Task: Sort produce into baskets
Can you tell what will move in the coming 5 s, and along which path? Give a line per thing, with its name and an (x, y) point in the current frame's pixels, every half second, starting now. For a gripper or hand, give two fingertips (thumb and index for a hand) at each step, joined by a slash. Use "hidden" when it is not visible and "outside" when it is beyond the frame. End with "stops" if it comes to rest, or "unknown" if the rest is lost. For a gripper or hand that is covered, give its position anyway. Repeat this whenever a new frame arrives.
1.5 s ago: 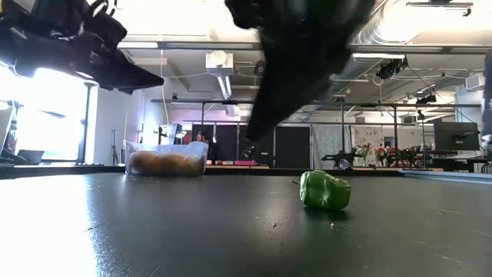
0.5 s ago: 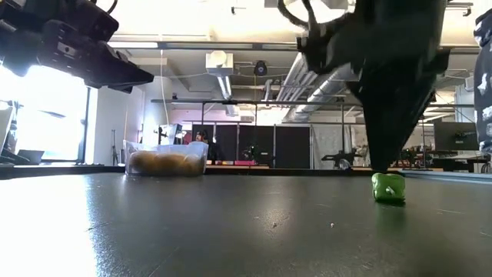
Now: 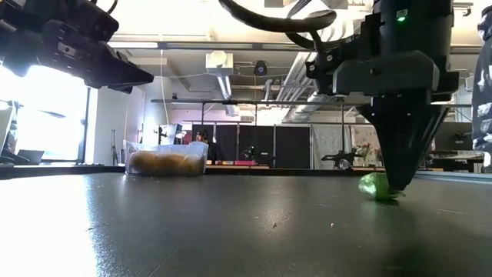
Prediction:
green bell pepper: (380, 186) (375, 186) (370, 185) (369, 185) (370, 185) (311, 167) (207, 130) (179, 106) (152, 84) (130, 65) (107, 47)
left gripper: (154, 78)/(151, 79) (154, 78)/(151, 80) (154, 79)/(151, 81) (153, 80)/(150, 82) (153, 81)/(150, 83) (143, 81)/(139, 84) (133, 83)/(129, 84) (141, 91)/(145, 81) (143, 93)/(154, 75) (121, 72)/(134, 59) (98, 51)/(114, 43)
right gripper: (397, 190)/(404, 184) (389, 189)/(402, 182) (382, 188)/(401, 180) (366, 195)/(392, 189) (365, 198)/(384, 194) (313, 179)/(319, 174) (209, 142)/(211, 135) (180, 122)/(179, 112) (163, 106)/(159, 94) (188, 107)/(184, 97) (213, 108)/(210, 101)
human hand: outside outside outside outside outside outside outside outside (376, 148)/(380, 155) (389, 143)/(390, 150) (402, 139)/(399, 144)

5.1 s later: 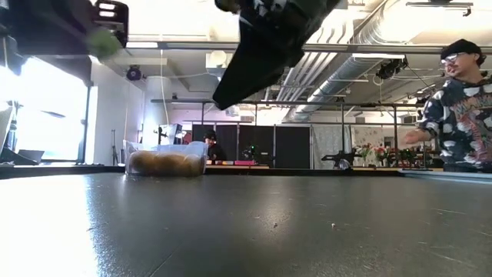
left gripper: (94, 47)/(110, 40) outside outside outside outside outside outside outside outside (204, 46)/(200, 48) (163, 54)/(159, 56)
right gripper: (218, 108)/(215, 102) (226, 125)/(223, 120) (231, 139)/(229, 136) (231, 140)/(229, 137) (230, 141)/(227, 138) (246, 131)/(244, 129) (294, 104)/(296, 104) (332, 86)/(335, 88) (352, 83)/(355, 85) (367, 80)/(370, 83) (366, 80)/(369, 83)

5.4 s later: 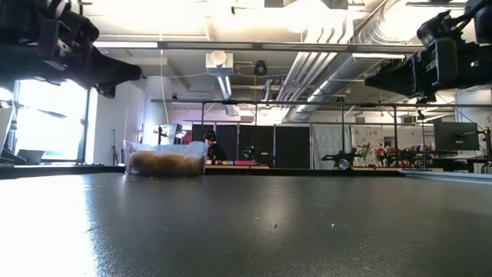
left gripper: (141, 72)/(138, 74) (129, 70)/(126, 72) (131, 74)/(128, 76) (133, 78)/(130, 79) stops
right gripper: (364, 82)/(367, 84) (378, 72)/(381, 76) (375, 81)/(378, 83) (374, 88)/(377, 89) stops

